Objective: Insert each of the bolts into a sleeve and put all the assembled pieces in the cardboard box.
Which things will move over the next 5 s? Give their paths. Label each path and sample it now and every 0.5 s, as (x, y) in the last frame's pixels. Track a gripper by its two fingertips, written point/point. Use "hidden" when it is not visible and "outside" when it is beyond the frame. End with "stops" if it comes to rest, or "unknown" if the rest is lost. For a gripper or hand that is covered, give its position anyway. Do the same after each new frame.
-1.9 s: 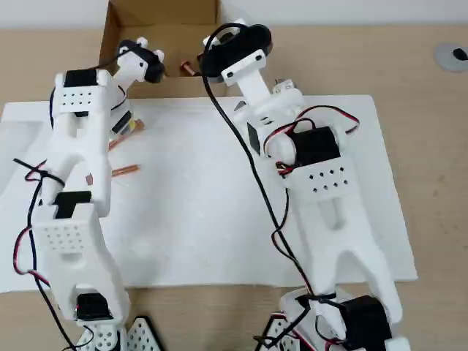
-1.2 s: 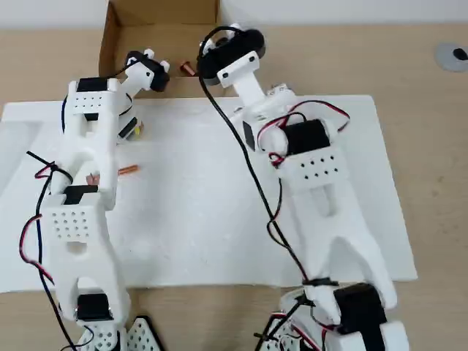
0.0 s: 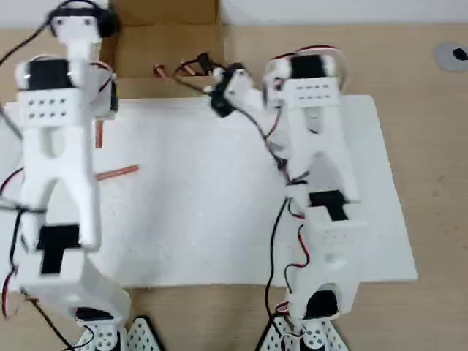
copper bolt: (99, 124) (86, 148) (85, 168) (78, 183) (73, 191) (69, 196) (62, 187) (67, 161) (93, 141) (120, 127) (151, 141)
black sleeve: hidden (287, 165) (287, 170) (287, 173) hidden hidden hidden hidden hidden (183, 171) (180, 174)
left gripper: (94, 110)/(105, 110) (80, 140)/(92, 140) (77, 164)/(90, 162) (72, 180)/(85, 177) (67, 187)/(79, 184) (61, 192)/(74, 188) (54, 181)/(66, 177) (55, 154)/(70, 148) (75, 134)/(93, 127) (98, 120)/(118, 113) (133, 130)/(153, 127)
right gripper: (273, 143)/(287, 121) (286, 161)/(297, 139) (287, 175)/(297, 154) (285, 181)/(295, 163) (288, 167)/(297, 150) (292, 148)/(301, 132) (266, 115)/(278, 102) (215, 102)/(233, 89) (193, 145)/(210, 131) (176, 180)/(191, 166) (172, 182)/(187, 167)

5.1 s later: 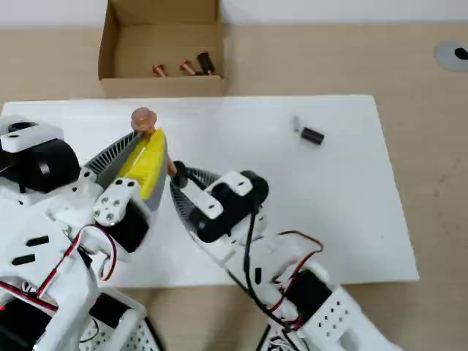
copper bolt: (157, 144) (169, 145) (166, 136) (166, 130) (172, 139) (180, 157) (116, 146) (97, 156) hidden hidden hidden
copper bolt: hidden hidden hidden hidden hidden hidden (112, 174) (112, 156) (114, 150) stops
black sleeve: (179, 174) (181, 173) (180, 171) (180, 171) (183, 174) (188, 178) hidden hidden (57, 239) (68, 219) hidden
left gripper: (140, 132)/(159, 129) (156, 131)/(172, 130) (153, 120)/(169, 120) (153, 112)/(167, 112) (158, 123)/(173, 123) (165, 146)/(181, 146) (96, 151)/(117, 145) (80, 162)/(101, 156) (13, 210)/(26, 204) outside outside
right gripper: (171, 182)/(186, 167) (173, 181)/(188, 165) (172, 181)/(187, 164) (172, 181)/(187, 164) (175, 181)/(189, 165) (178, 181)/(191, 166) (182, 174)/(187, 170) (184, 182)/(190, 178) (174, 180)/(184, 173) (116, 189)/(130, 172) (92, 205)/(105, 180)

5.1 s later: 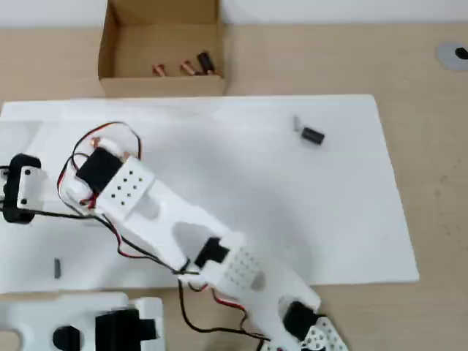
black sleeve: hidden hidden (97, 164) (103, 155) hidden hidden hidden hidden hidden hidden (202, 86)
right gripper: (90, 208)/(102, 182) (92, 202)/(105, 175) (104, 176)/(118, 150) (110, 168)/(122, 144) (104, 174)/(113, 150) (103, 175)/(110, 157) (103, 175)/(110, 159) (103, 175)/(110, 159) (128, 154)/(139, 134) (160, 128)/(176, 103) (191, 102)/(214, 72)

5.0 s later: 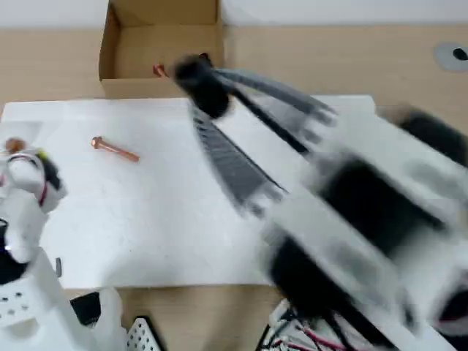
copper bolt: (26, 151) (58, 117) (76, 119) (129, 125) (146, 127) (146, 134) (144, 137) (140, 136) (145, 144) (156, 160) (174, 190)
black sleeve: (202, 86) (202, 130) (181, 158) (173, 166) (170, 167) (170, 167) (170, 167) (170, 167) (169, 168) (172, 171) (179, 177)
left gripper: (15, 154)/(32, 148) (34, 123)/(58, 112) (48, 124)/(73, 113) (104, 126)/(127, 119) (123, 125)/(145, 119) (122, 134)/(145, 128) (118, 136)/(143, 131) (115, 134)/(140, 129) (122, 140)/(146, 136) (131, 150)/(153, 148) (141, 163)/(161, 162)
right gripper: (191, 102)/(214, 72) (192, 144)/(216, 121) (173, 168)/(192, 149) (164, 174)/(180, 156) (162, 175)/(178, 157) stops

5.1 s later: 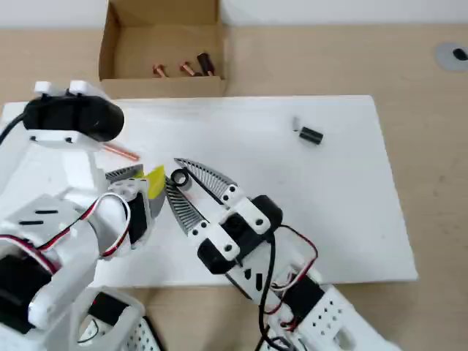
black sleeve: (180, 178) (189, 171) (219, 176) hidden hidden hidden hidden hidden hidden hidden (244, 195)
left gripper: (143, 165)/(163, 165) (111, 180)/(133, 181) (116, 197)/(143, 173) (140, 198)/(158, 180) (147, 194)/(157, 183) (130, 183)/(138, 178) (141, 180)/(149, 177) (150, 179)/(158, 177) (152, 187)/(164, 182) (155, 203)/(173, 180) (158, 204)/(180, 169)
right gripper: (165, 176)/(174, 158) (172, 167)/(184, 151) (204, 170)/(216, 158) (221, 179)/(235, 168) (233, 185)/(249, 174) (235, 187)/(252, 176) (230, 190)/(247, 178) (227, 195)/(244, 180) (233, 202)/(247, 184) (233, 202)/(247, 184) (247, 192)/(260, 173)

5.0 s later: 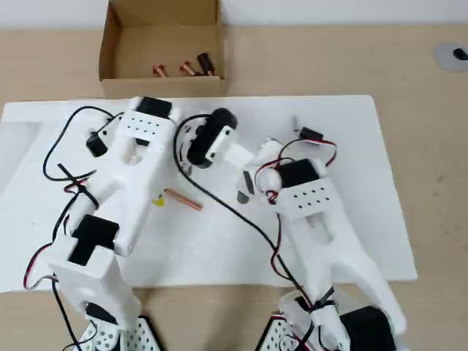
copper bolt: (178, 196) (178, 196) (176, 212) (175, 228) (183, 246) (198, 266) (246, 298) (261, 307) stops
copper bolt: (115, 149) hidden hidden hidden hidden (115, 149) (115, 149) hidden hidden (113, 154) (110, 160)
left gripper: (158, 204)/(180, 169) (167, 206)/(184, 173) (153, 205)/(166, 188) (139, 204)/(147, 202) (136, 207)/(151, 215) (140, 212)/(171, 227) (135, 246)/(168, 264) (115, 168)/(159, 168) (106, 153)/(143, 144) (98, 159)/(120, 149) (91, 162)/(101, 154)
right gripper: (247, 192)/(260, 173) (251, 192)/(264, 172) (251, 192)/(264, 172) (251, 192)/(264, 172) (251, 192)/(264, 172) (251, 192)/(264, 172) (251, 192)/(264, 172) (248, 193)/(262, 173) (246, 196)/(259, 177) (245, 199)/(257, 181) (246, 200)/(257, 182)

